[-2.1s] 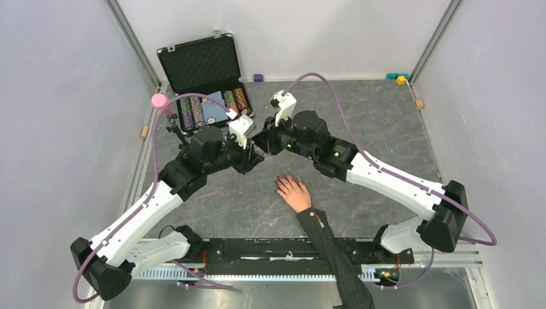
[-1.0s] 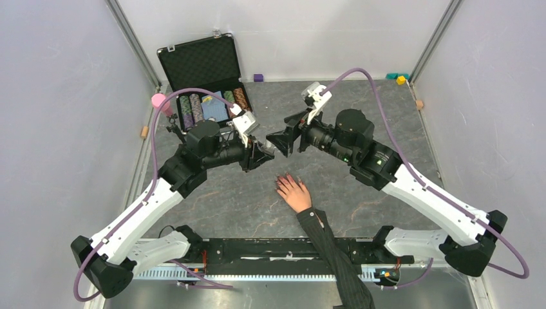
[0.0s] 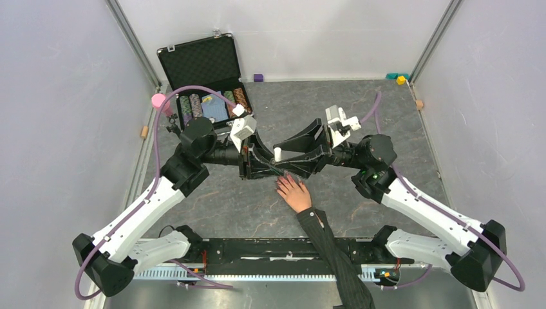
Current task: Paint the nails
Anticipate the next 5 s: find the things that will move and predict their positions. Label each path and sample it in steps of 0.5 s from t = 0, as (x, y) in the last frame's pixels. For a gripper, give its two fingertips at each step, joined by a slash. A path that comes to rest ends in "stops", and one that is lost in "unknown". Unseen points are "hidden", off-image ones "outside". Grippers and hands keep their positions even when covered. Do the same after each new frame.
nail polish bottle with white cap: (278, 160) (277, 163) (275, 158) (271, 155) (266, 152) (262, 150) (266, 143) (271, 144) (276, 149) (277, 152) (278, 153)
robot's left gripper: (285, 166)/(284, 172) (285, 167)/(284, 173) (281, 163)/(282, 169) (277, 157)/(279, 162) (270, 154)/(273, 159) (264, 152)/(268, 156) (266, 145)/(270, 149) (273, 146)/(276, 150) (282, 155)/(283, 160) (284, 160)/(284, 165) (284, 160)/(284, 165)
robot's right gripper: (274, 162)/(274, 146) (270, 158)/(269, 152) (269, 153)/(269, 150) (269, 147)/(270, 144) (262, 144)/(263, 141) (258, 140)/(260, 139) (256, 121)/(266, 114) (279, 120)/(294, 108) (280, 144)/(285, 123) (275, 150)/(274, 134) (271, 152)/(270, 141)

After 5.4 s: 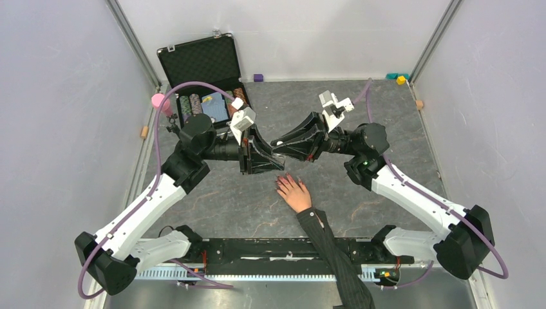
nail polish bottle with white cap: (279, 154) (276, 152) (270, 148) (266, 146) (269, 143) (273, 143) (278, 149) (279, 152) (278, 152) (274, 149) (267, 146)
robot's left gripper: (285, 160)/(284, 165) (282, 157)/(283, 162) (275, 152)/(278, 156) (269, 151)/(273, 154) (272, 147)/(275, 150) (276, 149)/(279, 153) (286, 156)/(286, 161) (286, 159)/(286, 164) (285, 158)/(285, 163) (281, 153)/(282, 158) (270, 148)/(274, 152)
robot's right gripper: (272, 147)/(271, 144) (270, 145)/(270, 142) (266, 139)/(268, 138) (262, 136)/(264, 135) (269, 132)/(277, 130) (284, 122)/(298, 116) (279, 142)/(284, 124) (274, 150)/(274, 135) (272, 143)/(272, 140) (271, 139)/(271, 137) (262, 135)/(264, 133)

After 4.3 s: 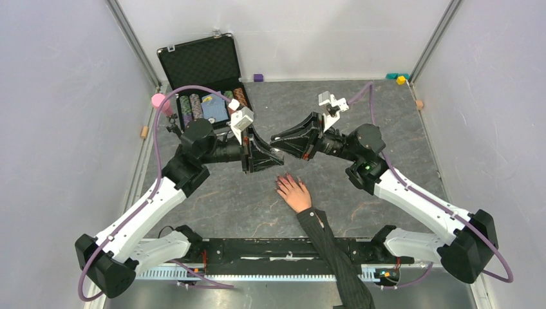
nail polish bottle with white cap: (276, 150) (269, 145) (264, 146) (264, 145) (267, 143) (273, 150) (275, 154) (276, 155) (275, 154) (272, 149) (267, 145)
robot's left gripper: (282, 155)/(283, 160) (274, 149)/(277, 152) (266, 149)/(270, 152) (266, 149)/(270, 152) (268, 144)/(272, 148) (283, 153)/(284, 158) (283, 161)/(282, 167) (285, 160)/(284, 166) (284, 160)/(284, 166) (278, 152)/(280, 157) (266, 147)/(270, 150)
robot's right gripper: (271, 140)/(272, 138) (264, 135)/(266, 134) (260, 135)/(262, 134) (260, 137)/(264, 135) (274, 121)/(288, 114) (289, 139)/(294, 118) (285, 152)/(282, 130) (274, 152)/(271, 139) (270, 148)/(270, 148) (267, 143)/(267, 142) (258, 137)/(258, 136)

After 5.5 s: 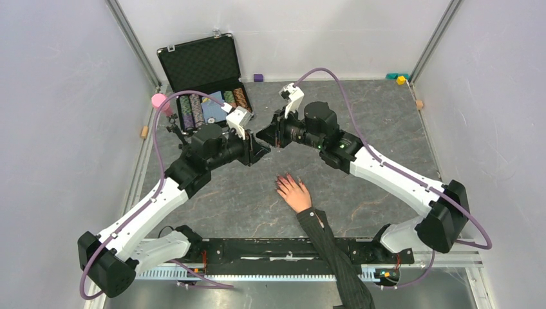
nail polish bottle with white cap: (263, 143) (266, 140) (271, 143) (275, 149) (276, 150) (277, 153) (275, 150) (266, 147) (260, 145) (257, 140) (258, 134)
robot's left gripper: (265, 145)/(270, 148) (269, 143)/(273, 146) (276, 148)/(279, 152) (283, 154)/(284, 160) (284, 156)/(284, 161) (284, 156)/(284, 162) (279, 153)/(281, 158) (269, 148)/(272, 151) (261, 147)/(265, 149) (260, 141)/(265, 143) (260, 138)/(264, 140)
robot's right gripper: (257, 134)/(260, 132) (271, 124)/(285, 114) (281, 138)/(289, 122) (283, 155)/(281, 133) (278, 152)/(275, 136) (272, 146)/(271, 142) (270, 144)/(269, 141) (261, 138)/(263, 136) (254, 135)/(257, 134) (252, 135)/(263, 128) (275, 120)/(290, 109)

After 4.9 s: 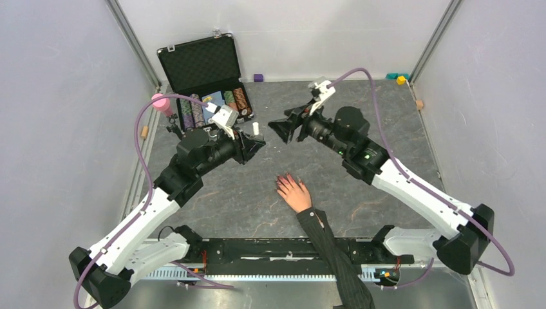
nail polish bottle with white cap: (257, 134) (266, 138) (273, 148) (275, 149) (274, 150) (270, 147) (257, 143) (253, 141) (259, 140) (267, 138) (276, 151)
robot's left gripper: (260, 138)/(264, 140) (271, 141)/(274, 145) (281, 152)/(281, 158) (282, 153)/(283, 159) (281, 154)/(282, 159) (276, 149)/(279, 153) (261, 143)/(265, 145) (256, 143)/(261, 145) (259, 139)/(263, 141) (270, 142)/(273, 145) (285, 157)/(285, 162)
robot's right gripper: (269, 122)/(284, 111) (282, 136)/(289, 117) (282, 149)/(279, 129) (270, 150)/(268, 137) (266, 145)/(266, 144) (264, 142)/(264, 140) (250, 135)/(251, 134) (247, 133)/(248, 132) (252, 134)/(264, 124) (279, 125)/(290, 113) (280, 148)/(279, 126)

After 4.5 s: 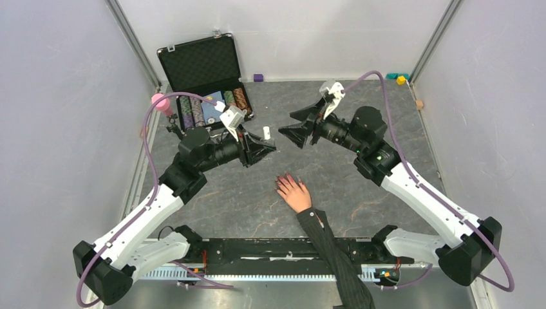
nail polish bottle with white cap: (268, 138) (276, 152) (276, 154) (276, 155) (272, 152) (263, 148) (262, 144) (268, 141) (274, 146) (275, 154) (275, 156)
robot's left gripper: (273, 143)/(276, 146) (285, 158)/(285, 163) (285, 160)/(284, 165) (284, 160)/(284, 166) (277, 153)/(279, 158) (265, 149)/(269, 152) (265, 147)/(270, 149) (271, 143)/(274, 146) (283, 150)/(284, 155) (284, 159)/(283, 165) (284, 160)/(283, 166)
robot's right gripper: (279, 128)/(289, 115) (279, 150)/(278, 128) (271, 151)/(269, 141) (269, 151)/(268, 147) (265, 146)/(265, 143) (257, 141)/(259, 139) (257, 137)/(259, 135) (269, 125)/(279, 114) (276, 150)/(280, 131) (276, 157)/(273, 138) (272, 158)/(268, 148)

